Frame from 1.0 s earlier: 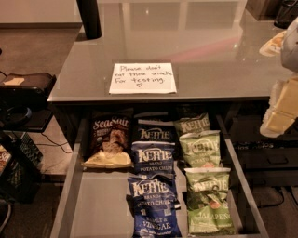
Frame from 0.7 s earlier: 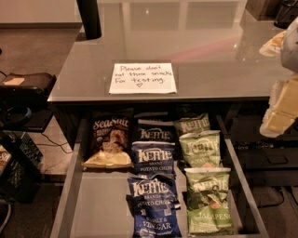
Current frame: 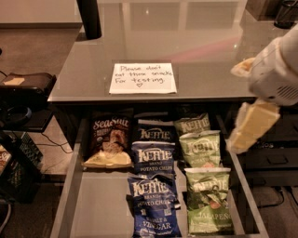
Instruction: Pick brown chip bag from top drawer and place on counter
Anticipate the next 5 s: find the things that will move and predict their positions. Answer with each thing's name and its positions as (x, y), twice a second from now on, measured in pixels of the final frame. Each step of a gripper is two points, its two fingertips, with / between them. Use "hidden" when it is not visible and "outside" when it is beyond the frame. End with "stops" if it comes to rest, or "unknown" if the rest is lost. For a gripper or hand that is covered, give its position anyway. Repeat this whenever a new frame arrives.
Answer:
robot gripper: (232, 149)/(232, 71) (193, 156)/(198, 87) (154, 159)/(163, 100) (152, 161)/(161, 101) (140, 169)/(149, 111) (124, 176)/(134, 121) (114, 176)/(125, 124) (107, 174)/(118, 124) (105, 171)/(114, 123) stops

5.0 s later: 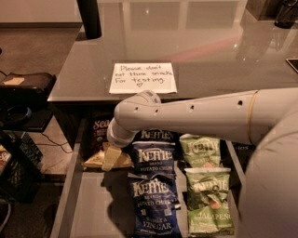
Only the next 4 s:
brown chip bag: (110, 140) (110, 140) (109, 140) (109, 140) (109, 139) (109, 138) (108, 136) (106, 133) (105, 133)
robot gripper: (106, 169)/(114, 124) (107, 169)/(114, 128) (108, 165)/(112, 138) (108, 160)/(111, 145) (109, 155)/(110, 147) (108, 152)/(109, 145) (107, 147)/(108, 140) (105, 142)/(107, 135) (105, 140)/(107, 132)

